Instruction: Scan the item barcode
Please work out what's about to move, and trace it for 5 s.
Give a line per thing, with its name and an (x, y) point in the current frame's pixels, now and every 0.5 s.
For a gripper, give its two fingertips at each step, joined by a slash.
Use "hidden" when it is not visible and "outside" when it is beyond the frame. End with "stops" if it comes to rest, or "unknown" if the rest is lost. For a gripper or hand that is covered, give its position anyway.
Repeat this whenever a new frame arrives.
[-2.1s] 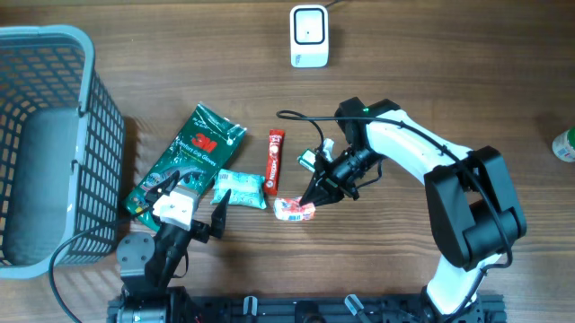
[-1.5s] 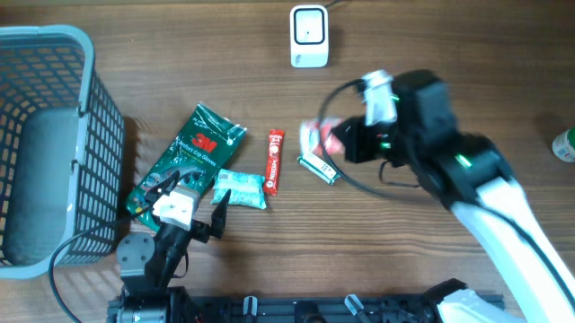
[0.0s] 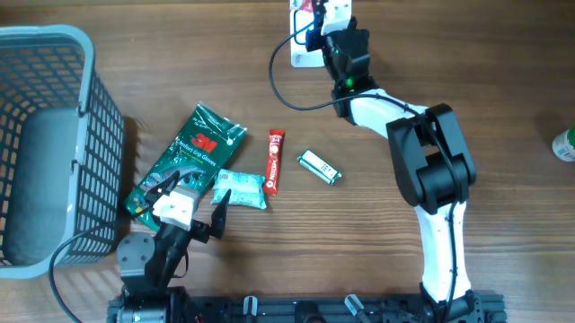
small pink and red packet: (308, 5) (392, 47) (475, 89) (542, 123) hidden (542, 123) stops
green and white gum pack: (319, 167) (319, 167) (319, 167) (319, 167) (319, 167) (319, 167) (317, 168) (313, 163) (312, 145) (311, 127) (314, 88)
robot's right gripper: (315, 0)/(317, 0) outside (547, 111)/(559, 118) (484, 69)/(507, 105) (326, 157)/(356, 145) (324, 177)/(348, 161) (317, 179)/(325, 173) (310, 188)/(313, 187) (296, 187)/(296, 188) (302, 180)/(304, 179) (326, 77)/(330, 75)

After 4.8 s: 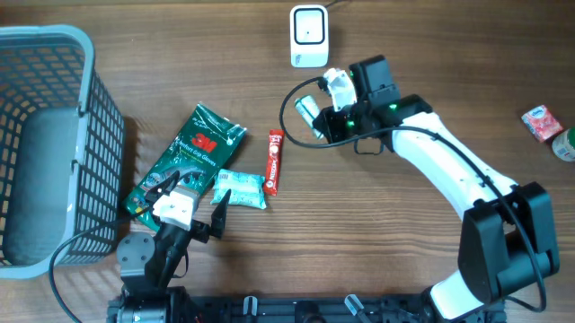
green and white gum pack: (310, 116) (320, 47) (348, 23) (389, 29) (430, 35) (513, 85) (532, 106) stops
red Nescafe stick sachet: (274, 161) (274, 161) (274, 161) (274, 161) (274, 161) (274, 161) (274, 161) (274, 161) (275, 162) (280, 163) (293, 169)
robot's right gripper: (316, 122)/(320, 121) (334, 38)/(339, 36) (319, 27)/(323, 24) (326, 25)/(328, 22) (410, 32)/(413, 29) (513, 105)/(546, 110) (473, 28)/(505, 58) (269, 154)/(304, 154) (263, 171)/(296, 167) (265, 160)/(288, 158) (315, 162)/(316, 162)

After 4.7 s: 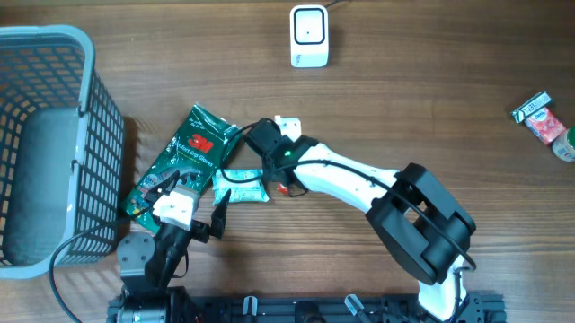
red Nescafe stick sachet: (284, 164) (300, 174) (305, 171) (303, 151) (315, 147) (329, 160) (326, 138) (313, 82) (329, 47) (425, 73) (513, 97)
robot's right gripper: (287, 165)/(287, 165) (313, 162)/(313, 162) (298, 172)/(299, 172) (295, 155)/(295, 155) (325, 157)/(325, 157) (324, 148)/(324, 149) (318, 132)/(318, 132) (304, 71)/(304, 71) (305, 48)/(305, 48) (395, 66)/(395, 66) (522, 89)/(522, 90)

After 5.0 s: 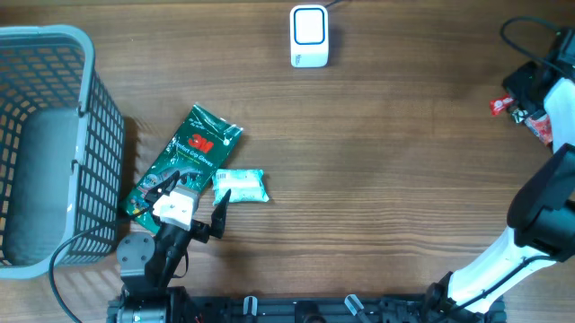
red Nescafe stick sachet: (514, 97) (501, 100) stops
light teal wipes packet: (240, 186) (240, 186) (240, 186) (241, 184) (243, 184) (248, 183) (304, 169) (330, 172) (328, 169) (330, 150) (332, 132)
robot's right gripper: (520, 91)/(520, 91) (510, 66)/(532, 94) (343, 94)/(370, 112) (235, 181)/(260, 175) (238, 180)/(262, 176) (252, 178)/(252, 178) (319, 140)/(320, 140) (330, 164)/(361, 169) (325, 179)/(361, 177) (333, 176)/(335, 176) (351, 139)/(352, 138)

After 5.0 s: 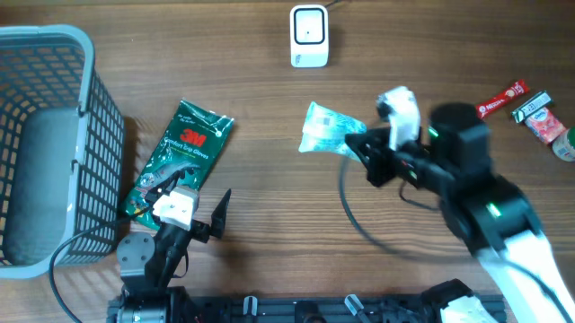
light teal wipes packet: (332, 132) (344, 153) (334, 158) (326, 172) (320, 205) (314, 231) (316, 231) (310, 213) (321, 210) (336, 211) (340, 190)
robot's right gripper: (351, 139)/(352, 138) (359, 156)/(361, 155) (353, 158)/(355, 157) (343, 142)/(343, 142) (326, 170)/(362, 173) (309, 228)/(342, 241) (314, 241)/(325, 247) (312, 221)/(313, 222) (316, 200)/(316, 202) (339, 201)/(339, 202) (344, 183)/(344, 184)

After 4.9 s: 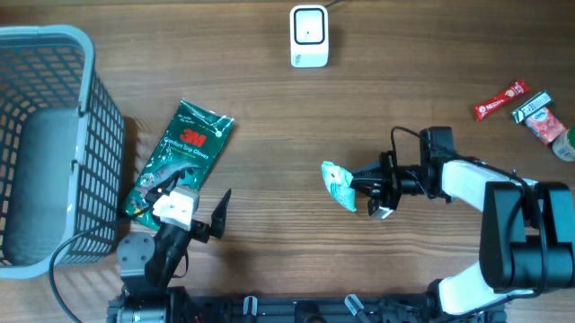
light teal wipes packet: (339, 186) (343, 209) (349, 211) (353, 160) (325, 105) (305, 55) (318, 39) (365, 81) (517, 144) (526, 167) (526, 167)
robot's right gripper: (344, 179)/(344, 180) (347, 196)/(347, 196) (354, 197)/(354, 197) (358, 148)/(358, 150) (310, 118)/(311, 118) (299, 51)/(300, 52) (309, 49)/(310, 50) (376, 81)/(377, 82) (514, 139)/(518, 144) (459, 87)/(486, 122) (259, 110)/(292, 123)

